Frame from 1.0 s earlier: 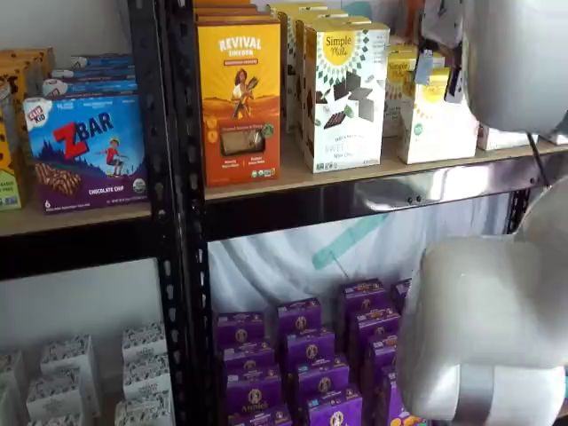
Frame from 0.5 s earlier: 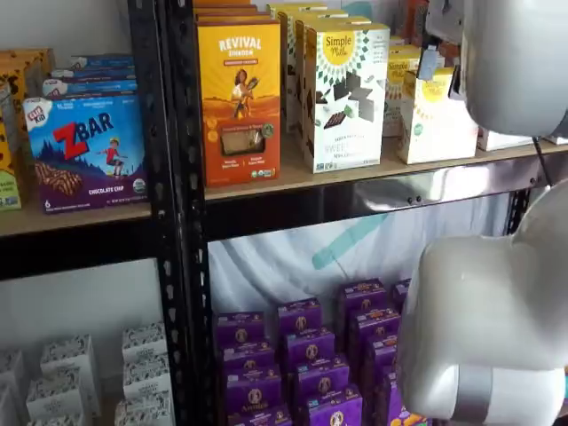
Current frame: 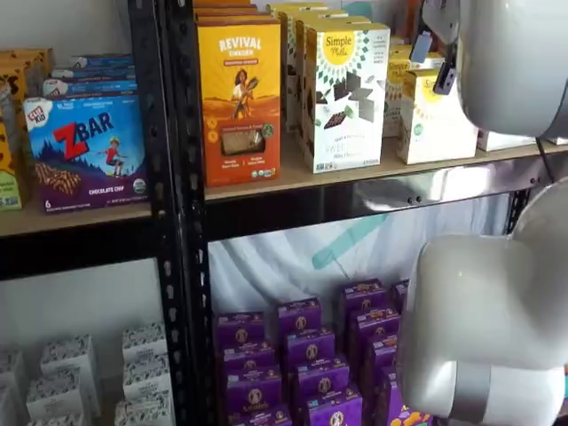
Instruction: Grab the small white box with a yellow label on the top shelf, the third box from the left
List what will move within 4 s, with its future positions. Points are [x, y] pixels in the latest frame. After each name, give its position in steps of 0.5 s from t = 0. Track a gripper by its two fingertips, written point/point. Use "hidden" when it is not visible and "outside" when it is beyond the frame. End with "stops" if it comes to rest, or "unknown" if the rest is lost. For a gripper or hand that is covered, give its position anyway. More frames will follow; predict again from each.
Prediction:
robot gripper: [416, 61]/[440, 93] [415, 62]/[439, 93] [422, 70]/[446, 96] [424, 75]/[449, 101] [426, 80]/[449, 106] [425, 86]/[442, 109] [426, 92]/[438, 110] stops

